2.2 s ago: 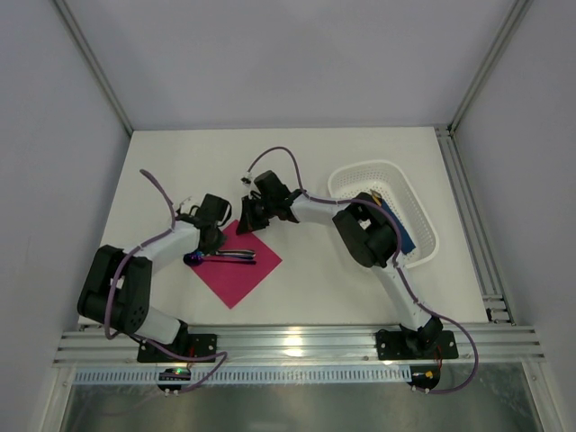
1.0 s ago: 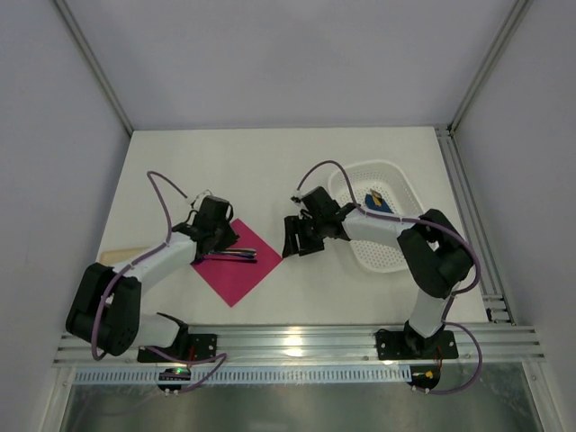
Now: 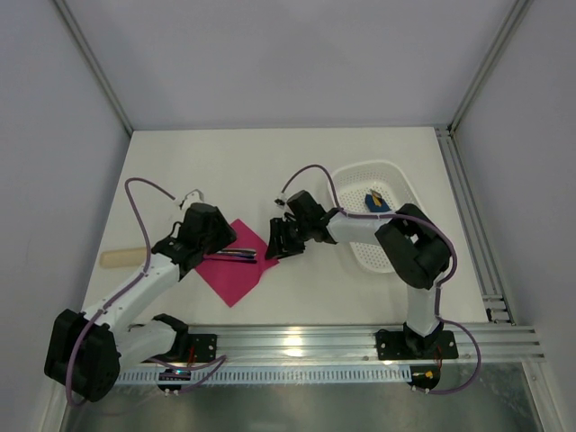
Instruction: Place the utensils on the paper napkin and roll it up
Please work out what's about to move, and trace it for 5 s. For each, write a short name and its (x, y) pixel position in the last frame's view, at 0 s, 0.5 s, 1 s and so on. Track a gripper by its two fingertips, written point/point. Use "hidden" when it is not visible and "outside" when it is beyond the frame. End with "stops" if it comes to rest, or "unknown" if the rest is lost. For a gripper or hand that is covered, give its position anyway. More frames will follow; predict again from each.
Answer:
iridescent blue fork: (226, 252) (226, 252) (226, 252) (226, 252) (226, 252) (224, 252) (222, 251) (219, 250) hidden hidden (216, 246)
robot's left gripper: (223, 239)/(235, 232) (224, 240)/(236, 234) (225, 240)/(237, 234) (232, 249)/(239, 246) (229, 253)/(236, 249) (225, 248)/(232, 245) (232, 242)/(235, 240) (246, 240)/(246, 240) (245, 248)/(245, 248) (242, 254)/(242, 254) (240, 254)/(240, 254)
robot's right gripper: (266, 258)/(277, 257) (259, 255)/(269, 255) (253, 250)/(262, 250) (251, 247)/(260, 247) (245, 253)/(253, 252) (242, 255)/(251, 255) (243, 255)/(246, 255) (246, 255)/(246, 255) (250, 256)/(251, 256) (250, 255)/(250, 255) (256, 247)/(256, 247)

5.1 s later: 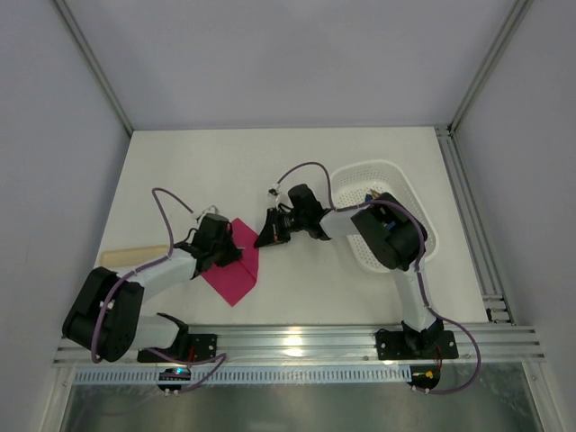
robot's right gripper: (255, 246)/(255, 246) (256, 244)/(256, 244) (258, 241)/(258, 241) (255, 237)/(255, 237) (257, 236)/(257, 236) (256, 249)/(257, 249) (253, 260)/(254, 260) (257, 265)/(257, 265) (256, 268)/(256, 268) (252, 269)/(252, 269) (260, 278)/(260, 278)

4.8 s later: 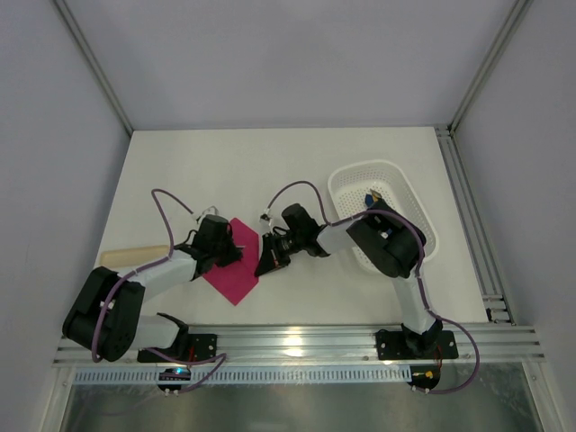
iridescent blue fork: (217, 245) (217, 245) (217, 245) (216, 246) (216, 246) (216, 246) (216, 246) (222, 241) (234, 235) (240, 231) (240, 231)
robot's right gripper: (256, 275)/(256, 275) (262, 278)/(262, 278) (252, 270)/(252, 270) (255, 267)/(255, 266) (253, 215)/(254, 214) (247, 236)/(247, 235) (245, 239)/(245, 239) (252, 243)/(252, 243) (263, 253)/(263, 253) (269, 243)/(275, 242) (275, 236)/(289, 235)

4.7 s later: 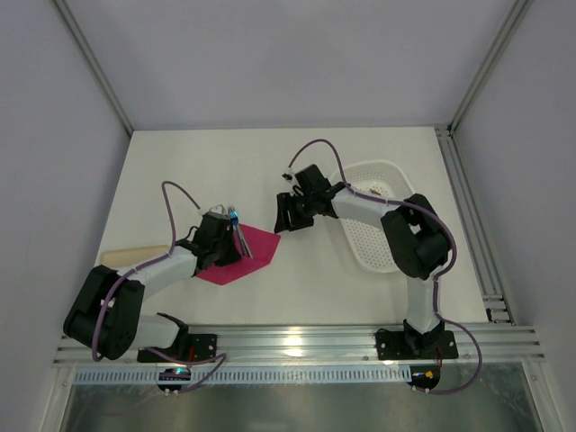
robot's right gripper: (275, 232)/(288, 230) (271, 236)/(285, 236) (264, 240)/(274, 244) (261, 242)/(269, 245) (265, 243)/(269, 244) (260, 246)/(260, 246) (252, 247)/(252, 247) (245, 242)/(245, 242) (236, 244)/(236, 244) (249, 249)/(250, 250) (255, 252)/(265, 253)

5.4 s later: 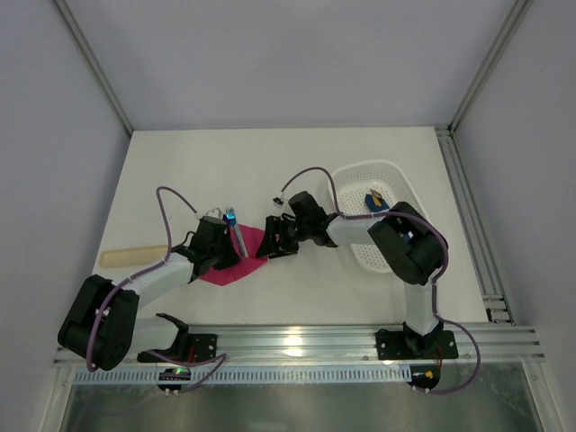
robot's right gripper: (257, 256)/(269, 256) (258, 255)/(264, 255) (255, 259)/(264, 258) (255, 261)/(264, 260) (260, 261)/(263, 260) (262, 261)/(262, 261) (262, 261)/(262, 261) (261, 259)/(261, 259) (256, 258)/(256, 258) (253, 259)/(253, 259) (247, 256)/(251, 255)

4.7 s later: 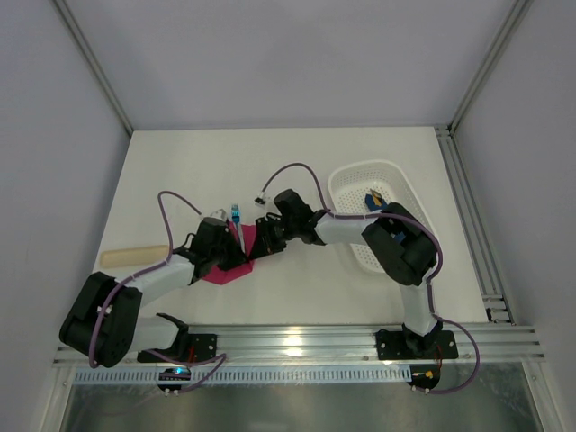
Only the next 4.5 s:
robot's left gripper: (248, 259)/(248, 259) (247, 260)/(247, 260) (246, 260)/(246, 260) (246, 260)/(246, 260) (245, 260)/(245, 260) (244, 261)/(244, 261) (237, 259)/(237, 259) (231, 264)/(231, 264) (229, 266)/(229, 266) (221, 263)/(221, 263)
robot's right gripper: (250, 258)/(252, 258) (245, 253)/(253, 251) (253, 243)/(262, 243) (256, 242)/(257, 242) (244, 236)/(245, 236) (241, 239)/(241, 239) (240, 238)/(240, 238) (234, 238)/(234, 238) (228, 242)/(228, 242) (227, 244)/(227, 244)

